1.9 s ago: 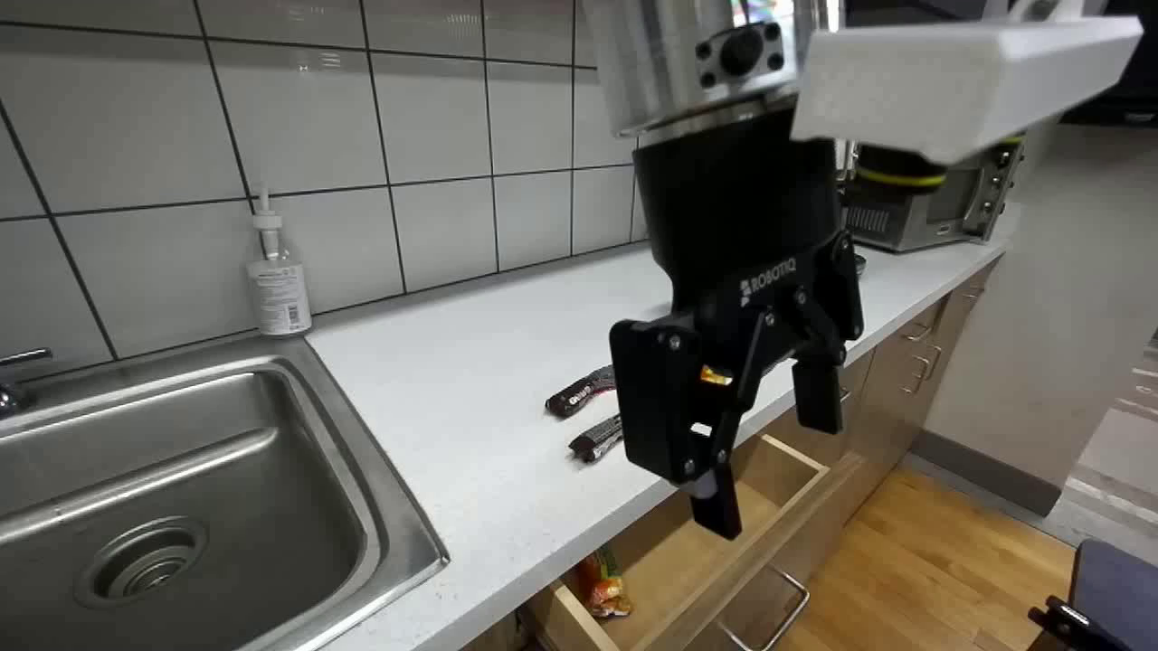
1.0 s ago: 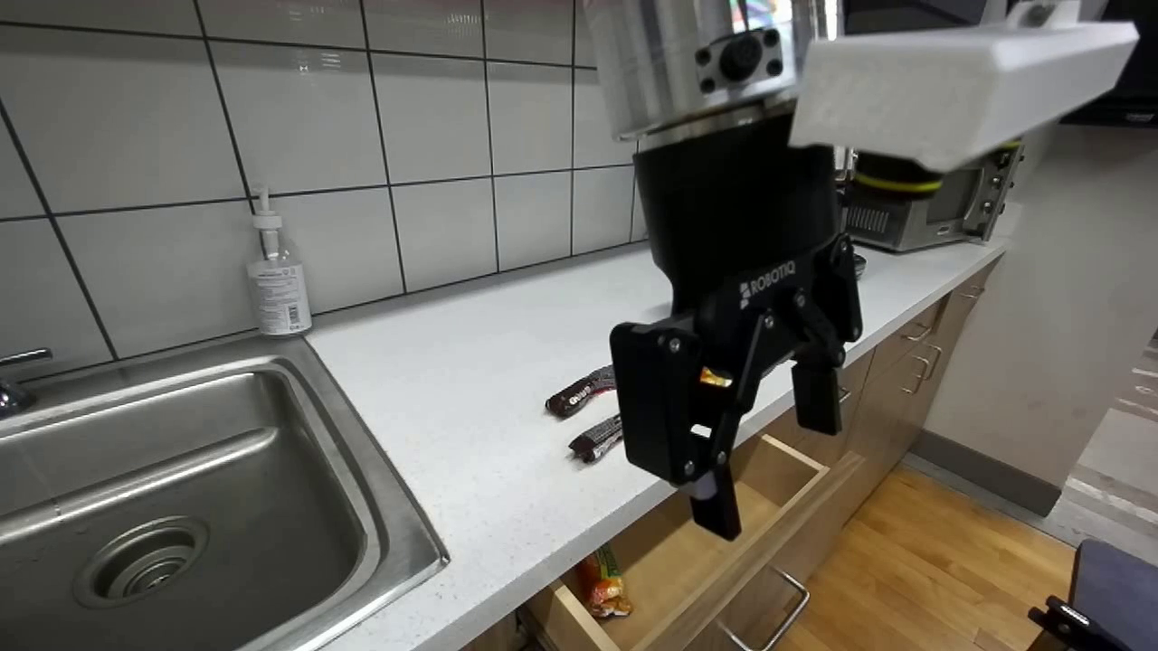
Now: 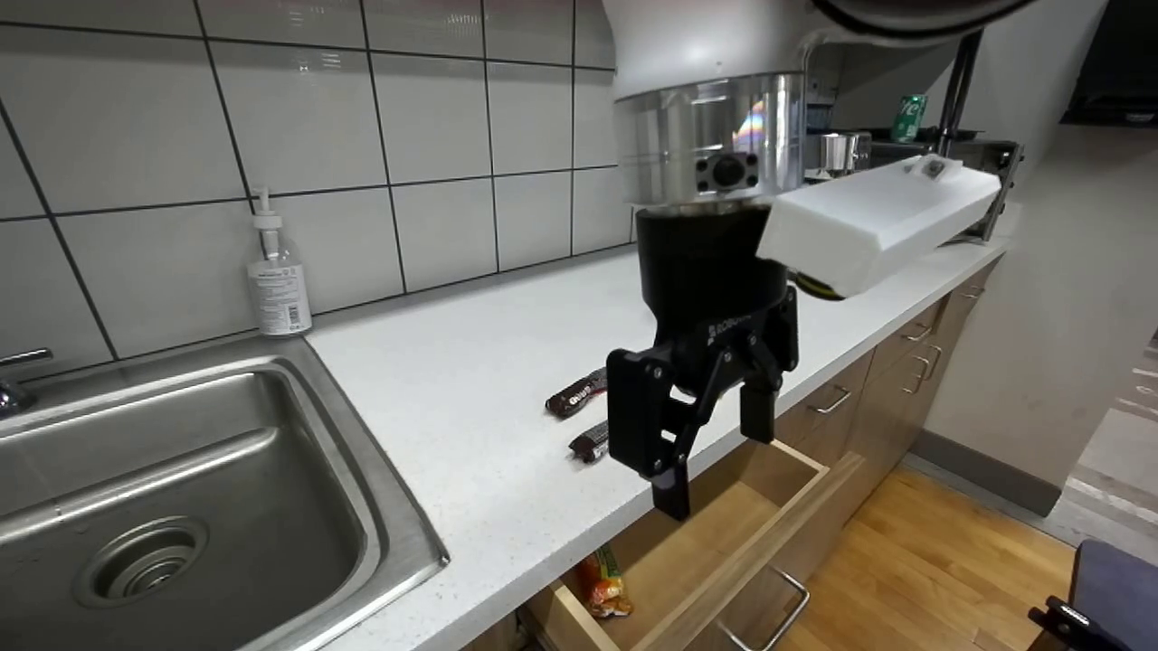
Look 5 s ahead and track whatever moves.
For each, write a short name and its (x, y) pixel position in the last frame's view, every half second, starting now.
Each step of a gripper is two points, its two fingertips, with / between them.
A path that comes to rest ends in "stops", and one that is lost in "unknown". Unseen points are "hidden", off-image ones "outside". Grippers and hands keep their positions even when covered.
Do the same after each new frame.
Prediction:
gripper: (748, 436)/(675, 506) (732, 447)/(668, 516) (700, 471)/(635, 533) (695, 490)/(631, 546) (696, 509)/(634, 562) (695, 528)/(635, 580) (695, 540)/(635, 594) (696, 549)/(638, 603) (699, 555)/(641, 609) (701, 561)/(644, 616) (705, 566)/(649, 623)

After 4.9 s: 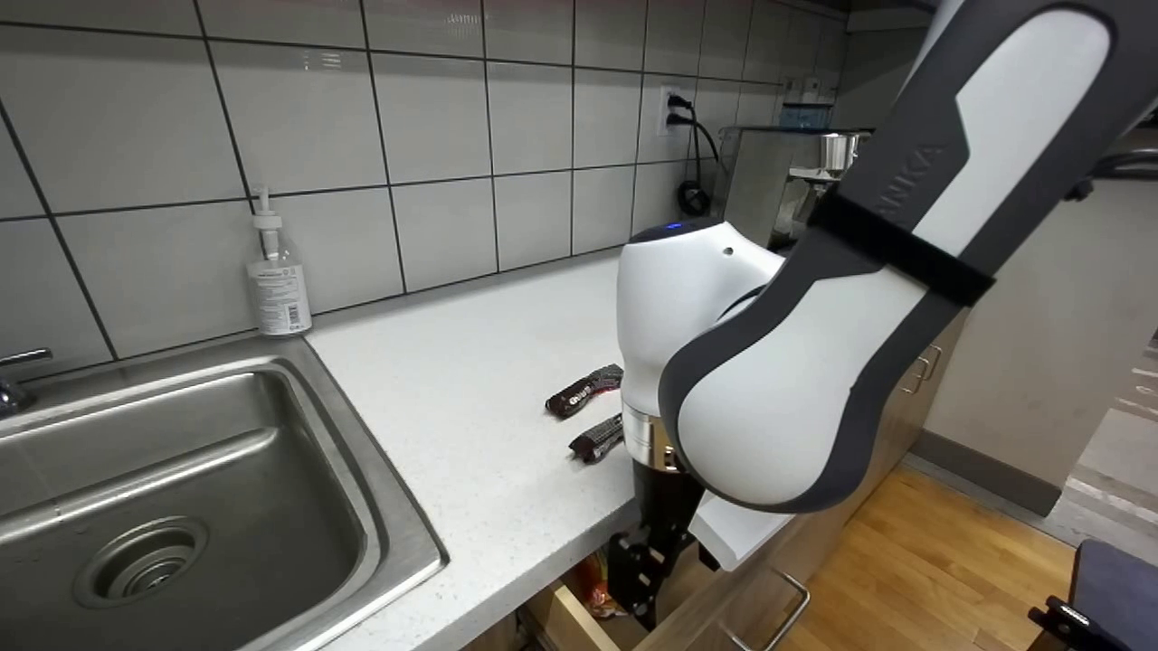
wooden drawer: (684, 550) (693, 554) (703, 558) (723, 565) (741, 572) (747, 574) (753, 576) stops
orange and green granola bar: (599, 577) (608, 585) (617, 592) (632, 601) (645, 608) (652, 614) (659, 621) stops
gripper: (704, 566)/(648, 622) (714, 574)/(659, 633) (733, 589)/outside (766, 603)/outside (808, 618)/outside (831, 634)/outside (849, 639)/outside (862, 609)/outside (821, 539)/(762, 606) (769, 478)/(703, 535) (721, 452)/(638, 493)

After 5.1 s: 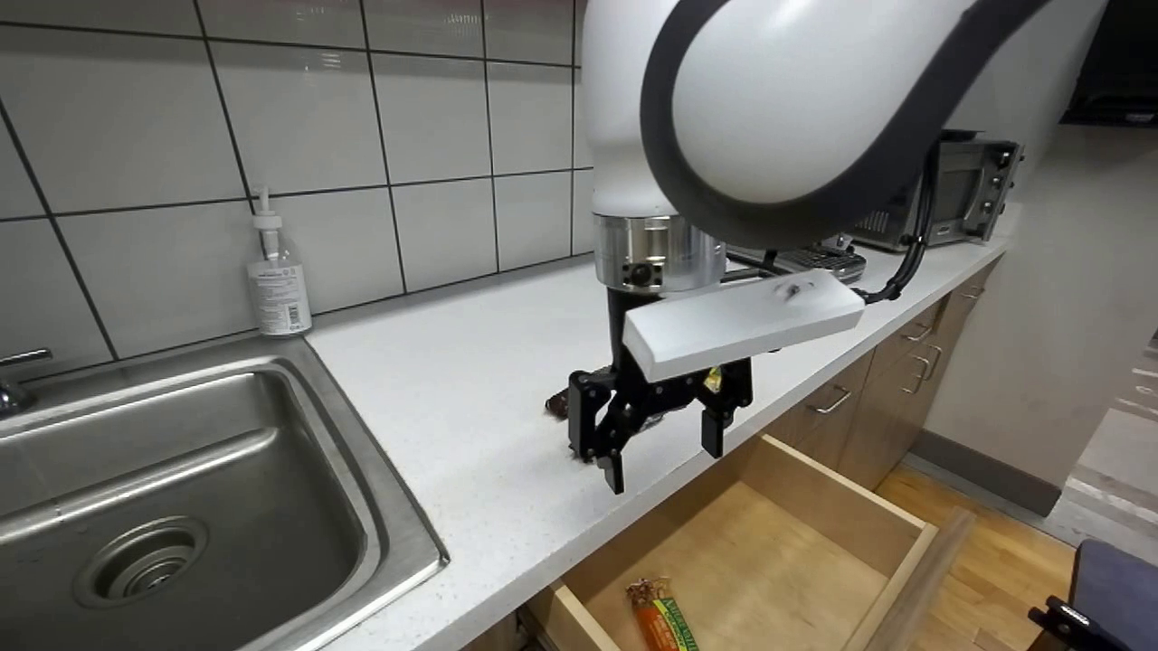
dark brown snack bar: (617, 429) (617, 429) (617, 429) (617, 429) (617, 429) (617, 429) (617, 429) (616, 428) (604, 427) (591, 412) (623, 430)
gripper: (706, 450)/(619, 486) (666, 441)/(576, 461) (653, 436)/(564, 445) (658, 434)/(572, 436) (655, 432)/(573, 429) (645, 440)/(567, 432) (639, 443)/(564, 432) (631, 446)/(574, 436) (607, 444)/(592, 442) (596, 427)/(582, 424) (613, 430)/(597, 428)

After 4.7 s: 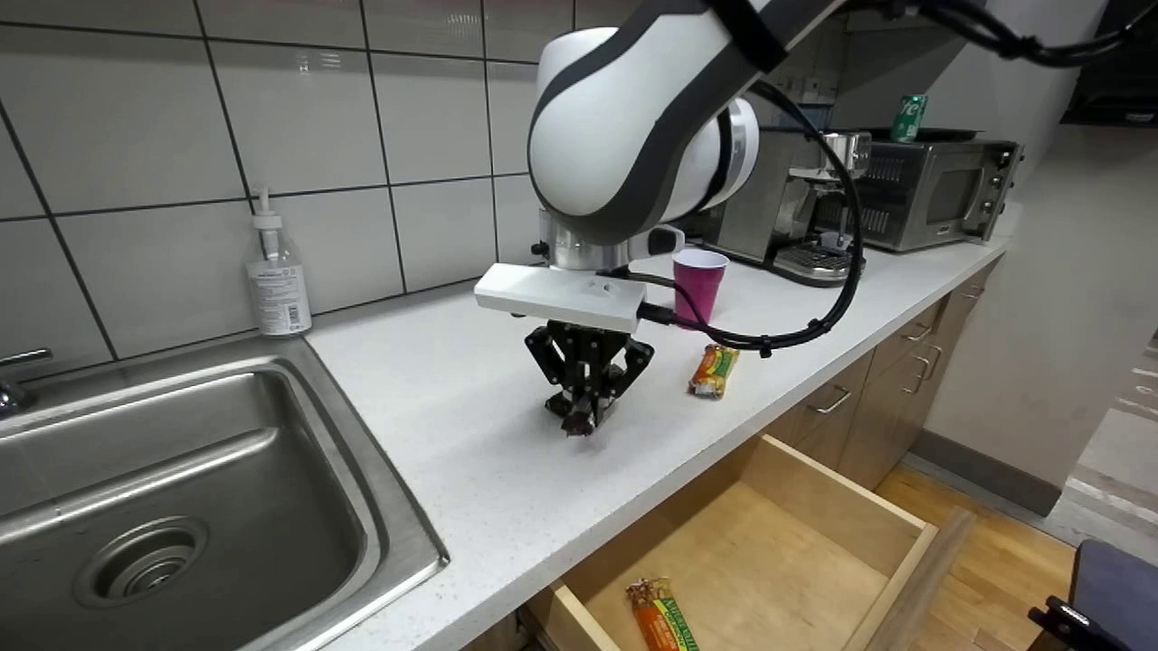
dark brown snack bar: (586, 405) (641, 442) (696, 478) (757, 518) (786, 553) (781, 577) (763, 596) (749, 600) (755, 595) (758, 607) (760, 615)
gripper: (595, 421)/(581, 418) (632, 443)/(616, 441) (700, 487)/(681, 485) (767, 525)/(745, 524) (800, 557)/(778, 557) (791, 576)/(770, 580) (771, 594)/(752, 599) (757, 597)/(739, 602) (764, 593)/(746, 598) (780, 587)/(746, 596) (792, 557)/(709, 574)

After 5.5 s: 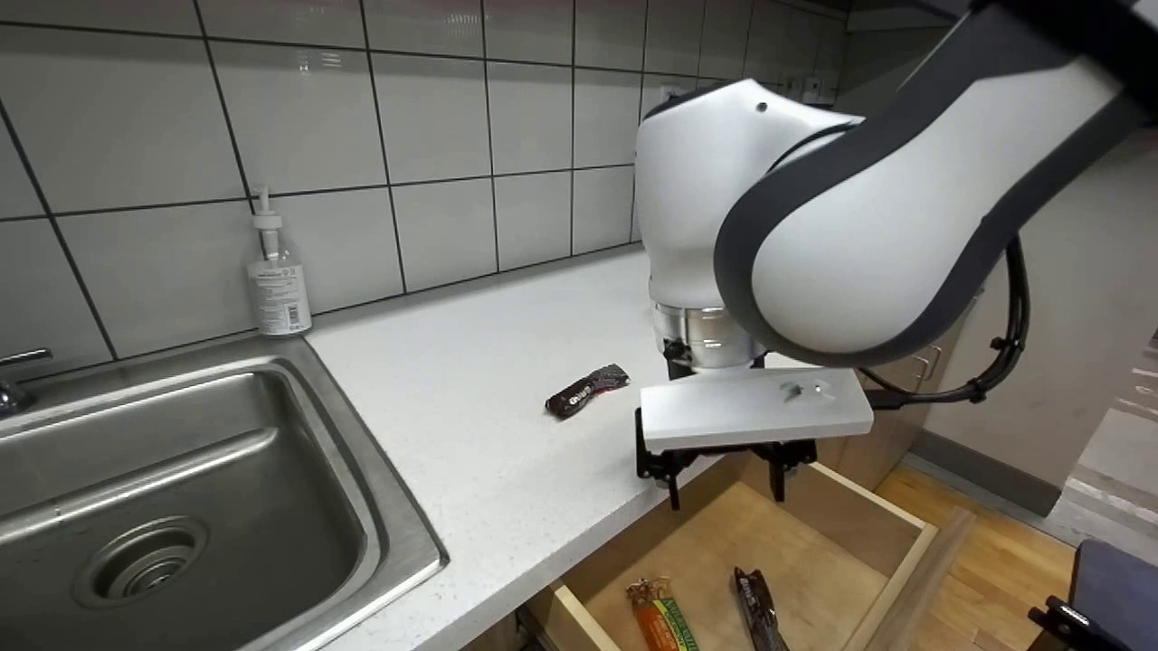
gripper: (770, 491)/(678, 503) (748, 442)/(656, 448) (709, 418)/(619, 416) (667, 404)/(583, 400) (645, 392)/(568, 383) (642, 391)/(571, 379) (637, 388)/(572, 373) (623, 395)/(562, 378) (617, 397)/(559, 381) (594, 397)/(570, 390) (578, 398)/(567, 395)

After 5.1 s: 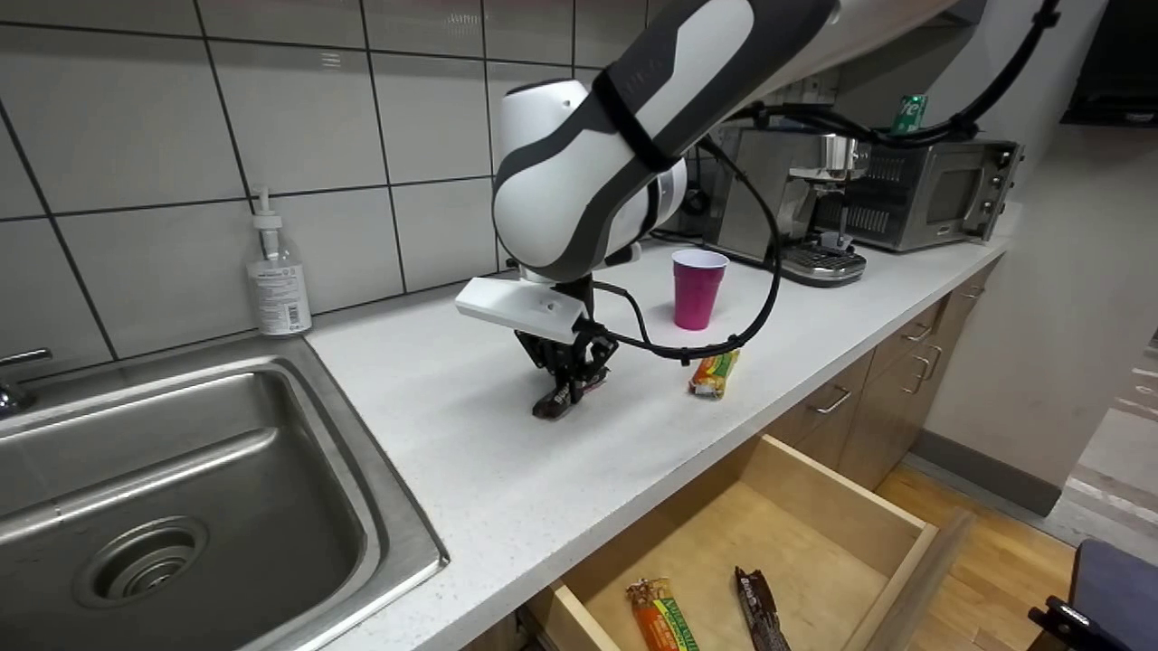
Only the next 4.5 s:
dark brown snack bar: (570, 392) (568, 387) (625, 413) (685, 441) (739, 479) (793, 517) (805, 532) (802, 555) (809, 577) (794, 606)
gripper: (576, 398)/(566, 395) (575, 395)/(563, 392) (619, 406)/(607, 404) (695, 440)/(680, 439) (779, 491)/(761, 490) (813, 521)/(795, 519) (812, 530)/(794, 528) (806, 552)/(790, 549) (817, 560)/(792, 556) (840, 543)/(765, 535)

